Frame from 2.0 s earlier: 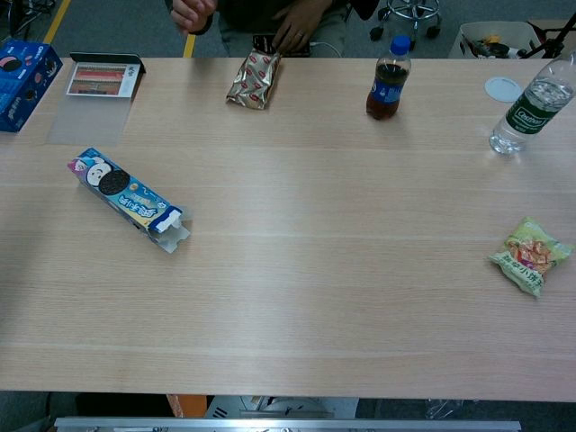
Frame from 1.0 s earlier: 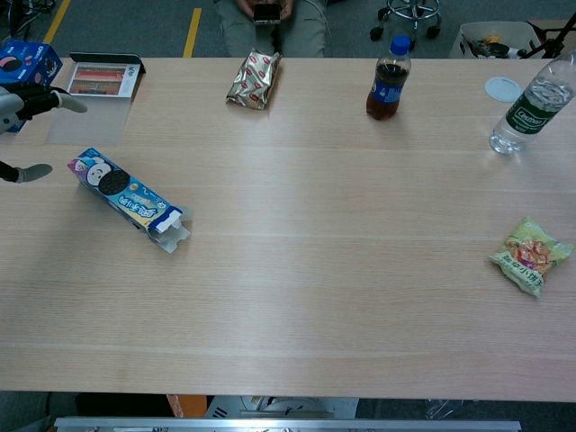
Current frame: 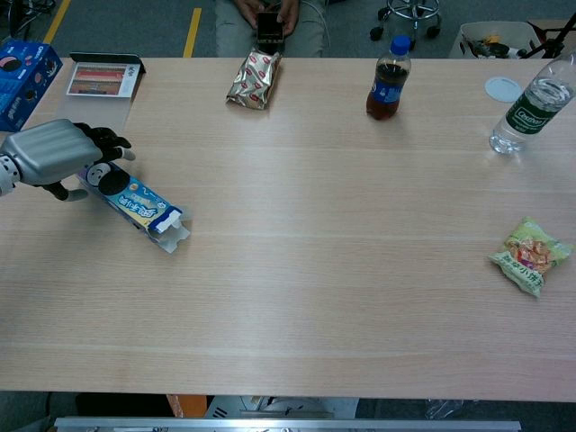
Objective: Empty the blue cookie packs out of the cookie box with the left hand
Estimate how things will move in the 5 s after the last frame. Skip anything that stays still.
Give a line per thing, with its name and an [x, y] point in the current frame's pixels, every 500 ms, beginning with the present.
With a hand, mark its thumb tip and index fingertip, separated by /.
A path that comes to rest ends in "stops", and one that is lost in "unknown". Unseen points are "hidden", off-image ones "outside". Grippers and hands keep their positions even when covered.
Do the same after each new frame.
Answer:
light blue cookie box: [128, 197] [128, 197] [124, 193] [128, 184] [131, 177] [140, 180] [138, 176] [116, 157] [89, 148] [70, 149] [52, 149]
dark blue cookie pack: hidden hidden hidden hidden hidden hidden [186, 200] [186, 193] [189, 187] stops
five-fingered robot hand: [87, 193]/[134, 158] [83, 192]/[126, 164] [85, 184]/[112, 167] [86, 173]/[112, 155] [86, 166]/[111, 147] [93, 170]/[118, 150] [92, 167]/[115, 145] [65, 150]/[89, 123] [32, 141]/[58, 112] [9, 143]/[36, 113] [0, 144]/[18, 112]

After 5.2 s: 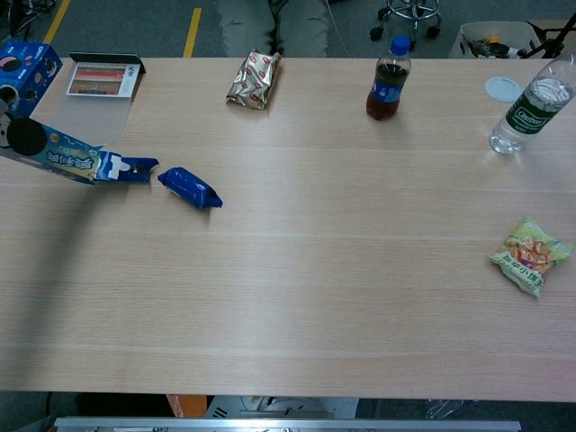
light blue cookie box: [46, 149] [38, 166] [92, 202] [116, 206] [136, 201] [141, 191] [143, 193] [139, 212] [105, 232] [94, 241] [94, 241]
five-fingered robot hand: [0, 144]/[11, 112] outside [27, 196]/[67, 157] [62, 204]/[104, 160] [96, 201]/[130, 154] [104, 186]/[133, 136] [108, 181]/[132, 124] [108, 189]/[136, 109] [98, 179]/[125, 96] [77, 166]/[100, 75] outside

